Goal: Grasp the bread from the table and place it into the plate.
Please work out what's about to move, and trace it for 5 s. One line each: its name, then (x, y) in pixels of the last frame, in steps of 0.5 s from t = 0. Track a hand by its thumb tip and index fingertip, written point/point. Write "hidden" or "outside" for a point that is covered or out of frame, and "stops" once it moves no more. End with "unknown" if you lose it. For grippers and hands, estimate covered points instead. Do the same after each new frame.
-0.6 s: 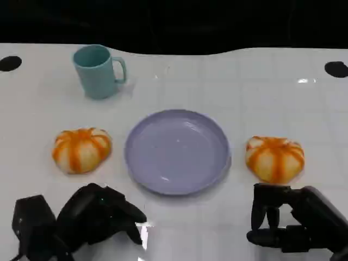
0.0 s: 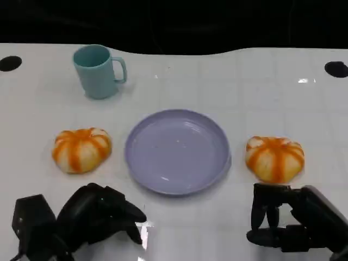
orange-striped bread bun: (275, 159) (275, 159) (275, 159) (275, 159) (275, 159) (275, 159) (275, 159) (274, 154) (269, 146) (262, 135) (231, 131)
right robot hand: (248, 237)/(254, 228) (249, 225)/(249, 214) (253, 212)/(246, 191) (267, 196)/(252, 140) (276, 193)/(261, 127) (274, 190)/(256, 130) (267, 184)/(252, 131) (264, 177)/(255, 134) (258, 168)/(250, 135) (251, 161)/(246, 131) (224, 158)/(216, 128)

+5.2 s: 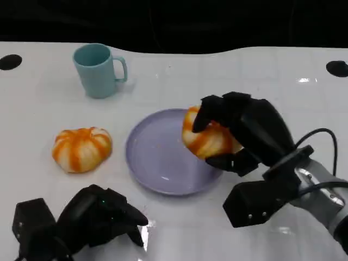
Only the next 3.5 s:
orange-striped bread bun: (211, 134) (186, 141) (174, 159) (169, 166) stops
right robot hand: (207, 160)/(195, 130) (182, 165)/(169, 136) (177, 165)/(159, 123) (184, 174)/(163, 117) (205, 190)/(183, 133) (232, 215)/(221, 180) (255, 239)/(259, 228) (254, 243)/(259, 233)

